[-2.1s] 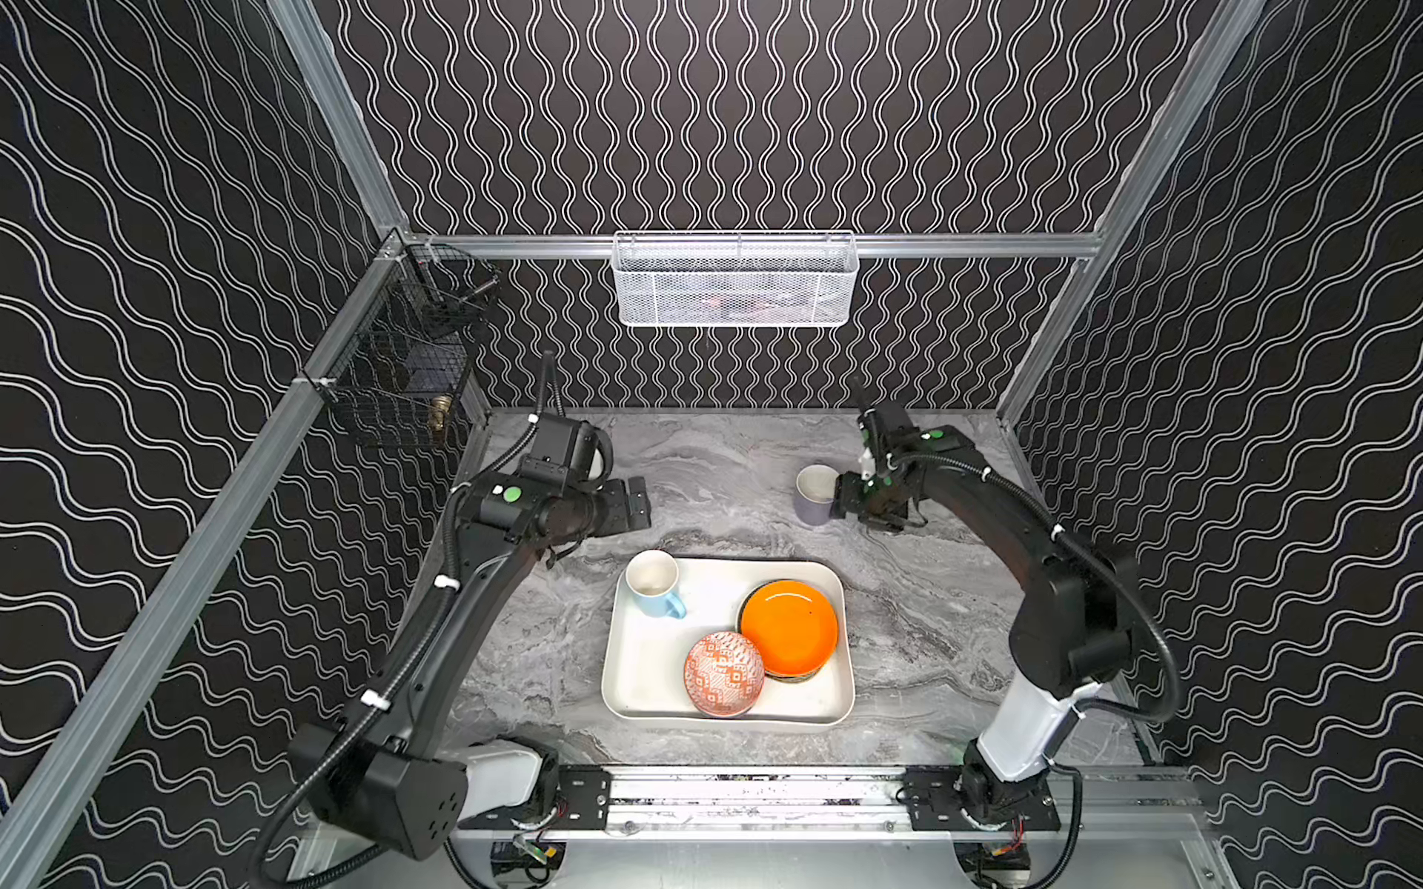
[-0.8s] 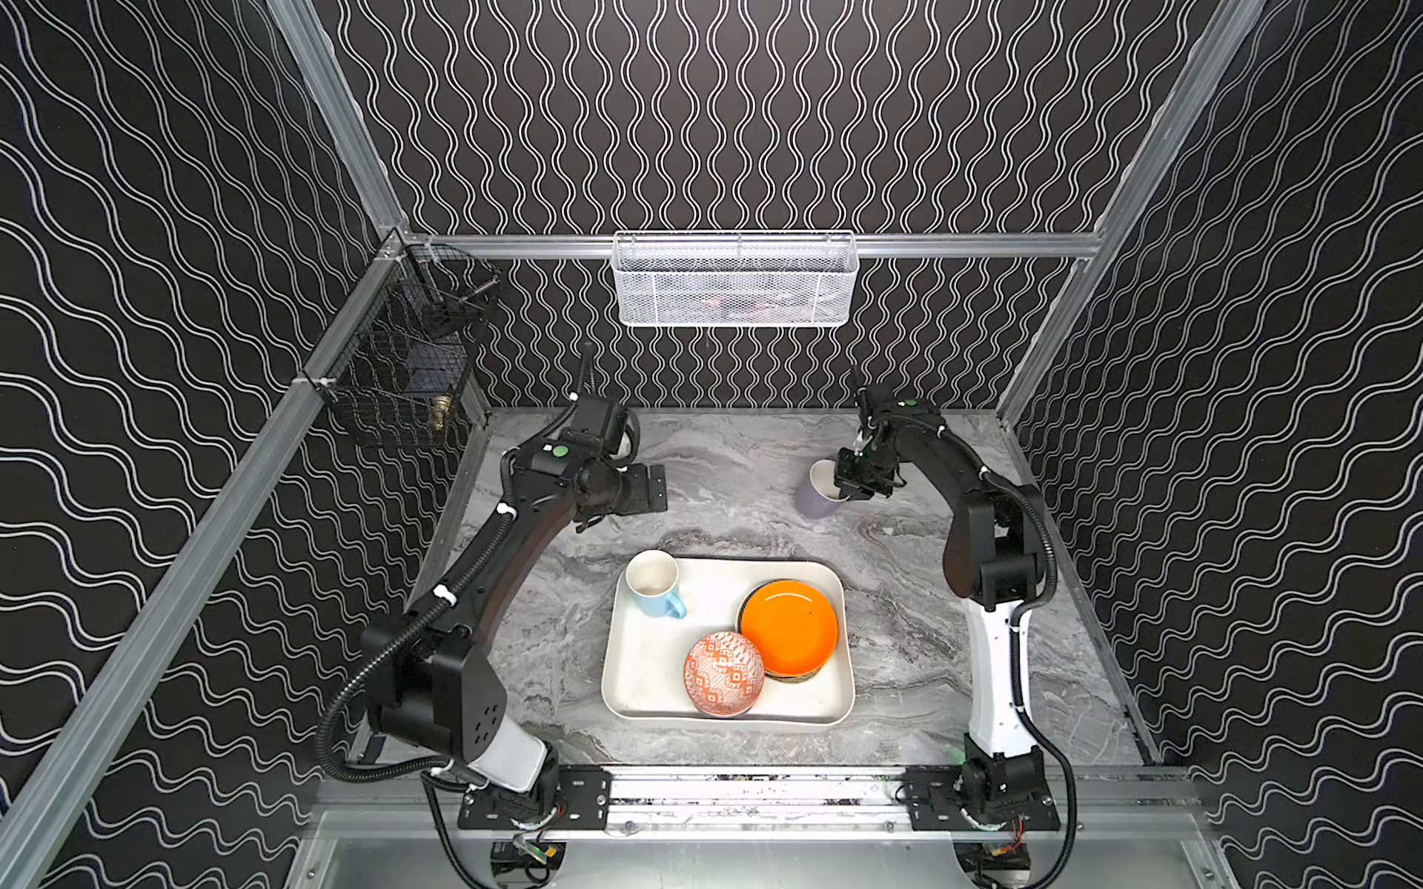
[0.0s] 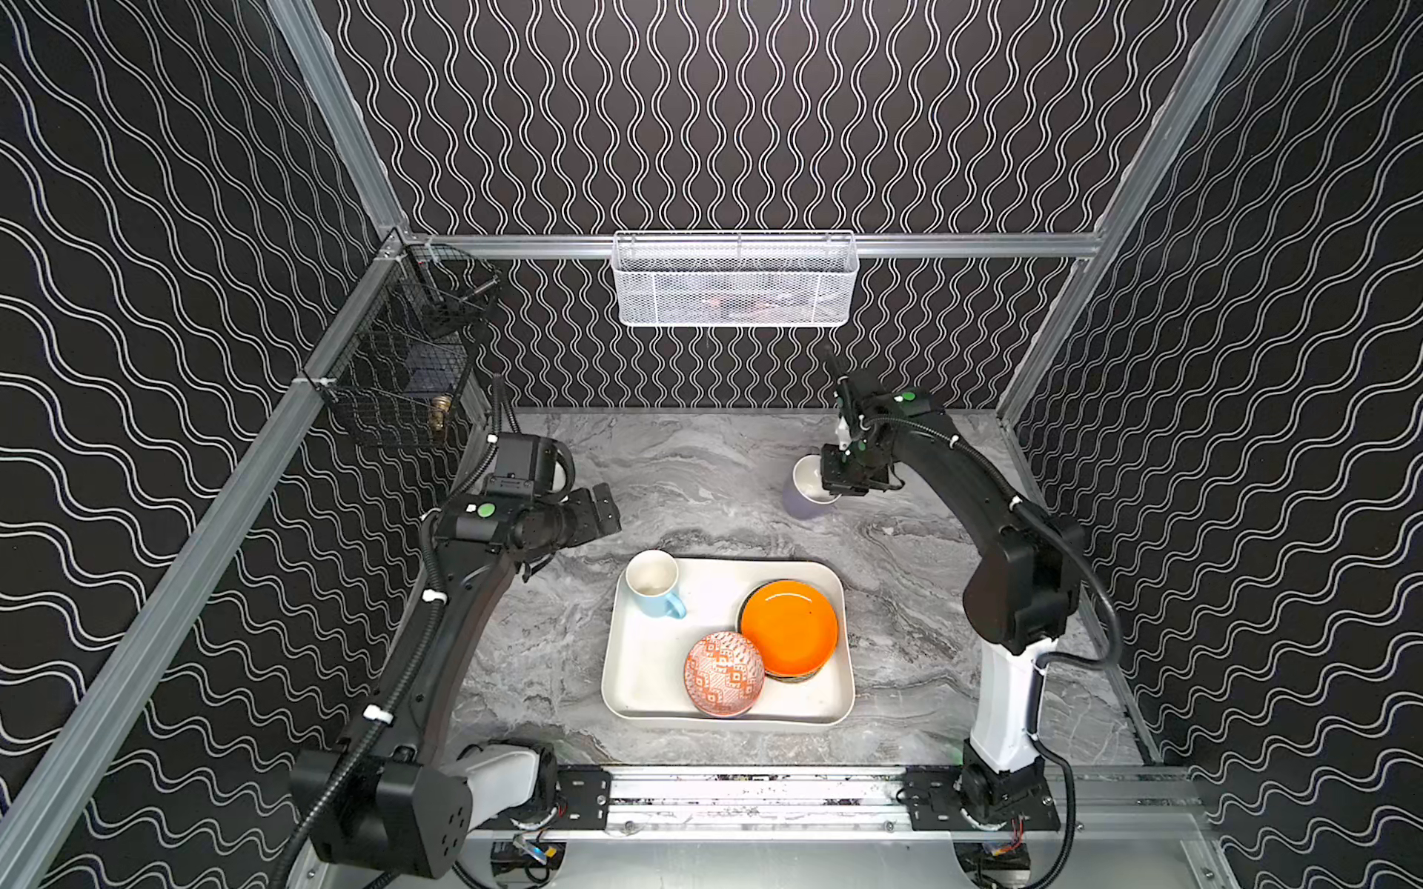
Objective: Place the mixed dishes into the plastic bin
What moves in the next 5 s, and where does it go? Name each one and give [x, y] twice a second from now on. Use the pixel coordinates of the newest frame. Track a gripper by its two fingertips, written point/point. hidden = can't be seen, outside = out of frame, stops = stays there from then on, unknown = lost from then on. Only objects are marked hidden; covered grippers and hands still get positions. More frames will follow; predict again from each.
lavender mug: [809, 487] [740, 560] [714, 597] [683, 626] [665, 642] [661, 650] [656, 647] [654, 651] [654, 666] stops
robot's left gripper: [561, 534]/[618, 513] [555, 523]/[612, 499] [553, 519]/[605, 495] [550, 540]/[606, 518] [547, 561]/[602, 539] [534, 583]/[587, 557] [525, 576]/[579, 549] [522, 591]/[575, 562] stops
robot's right gripper: [830, 491]/[835, 492] [766, 556]/[770, 555] [741, 594]/[745, 592] [704, 611]/[708, 609] [687, 630]/[691, 627] [685, 639]/[690, 637] [678, 633]/[682, 630] [675, 639]/[679, 636] [675, 653]/[679, 650] stops

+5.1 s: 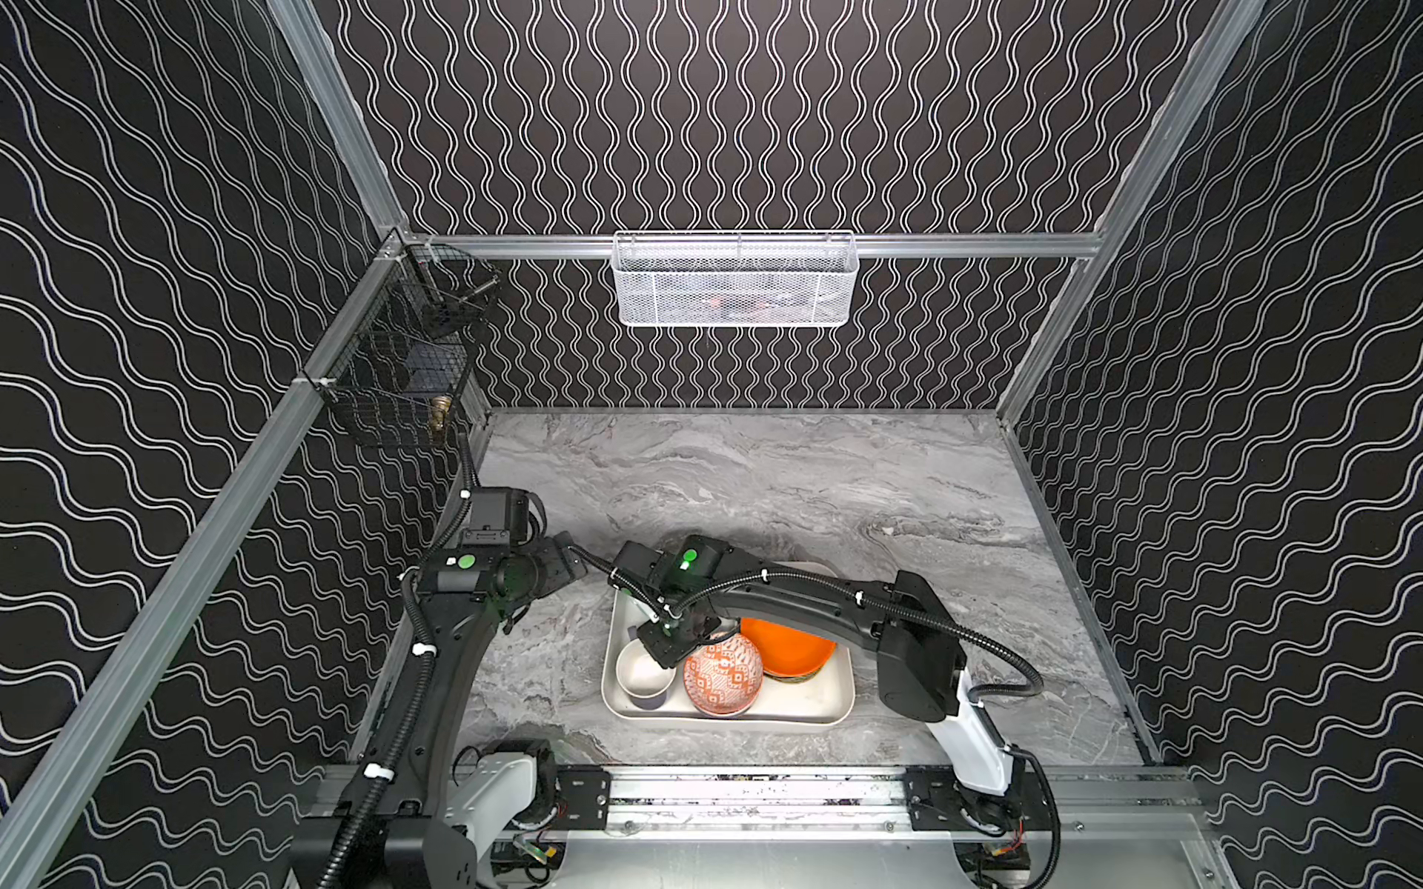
robot's left gripper: [524, 590]/[577, 561] [524, 590]/[577, 561] [532, 584]/[582, 556] [540, 578]/[589, 553] [542, 583]/[590, 559] [542, 586]/[590, 563] [572, 632]/[614, 614] [592, 639]/[629, 628] [599, 634]/[628, 627] [609, 629]/[621, 626] [622, 610]/[626, 609]
robot's right gripper: [666, 657]/[677, 649] [666, 654]/[677, 646] [746, 634]/[754, 629] [768, 648]/[777, 644] [758, 660]/[762, 659] [749, 653]/[764, 647] [822, 618]/[847, 616] [848, 616]/[867, 617] [833, 618]/[850, 619] [842, 615]/[844, 615] [844, 598]/[846, 598]

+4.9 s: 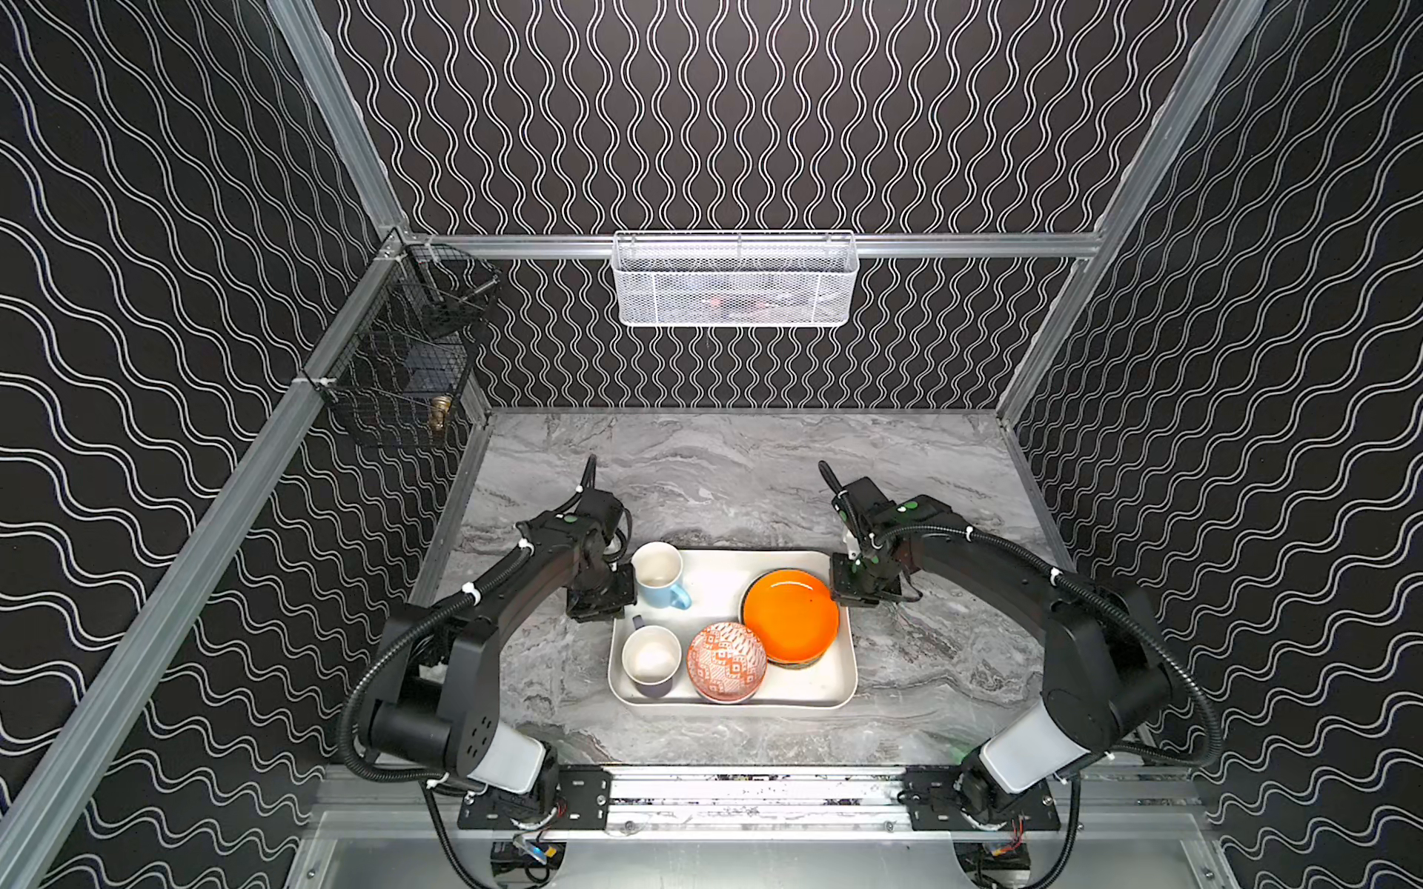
lavender mug: [651, 658] [669, 609] [696, 567] stops
white plastic bin: [732, 627] [745, 580] [767, 547] stops
light blue mug: [658, 576] [676, 533] [698, 500] stops
red patterned bowl: [725, 662] [740, 609] [760, 567] stops
orange plate: [789, 616] [800, 571] [816, 536] stops
robot's left gripper: [620, 615]/[624, 614] [639, 570]/[643, 569] [664, 535]/[667, 534] [641, 531]/[689, 519] [579, 498]/[631, 481] [543, 522]/[602, 515] [542, 534]/[599, 528] [548, 542]/[602, 536] stops
robot's right gripper: [843, 602]/[845, 603] [850, 557]/[852, 558] [865, 523]/[867, 523] [858, 494]/[893, 504] [911, 470]/[967, 488] [943, 531]/[1003, 551] [933, 512]/[991, 526] [933, 522]/[988, 537] [924, 528]/[977, 537] stops

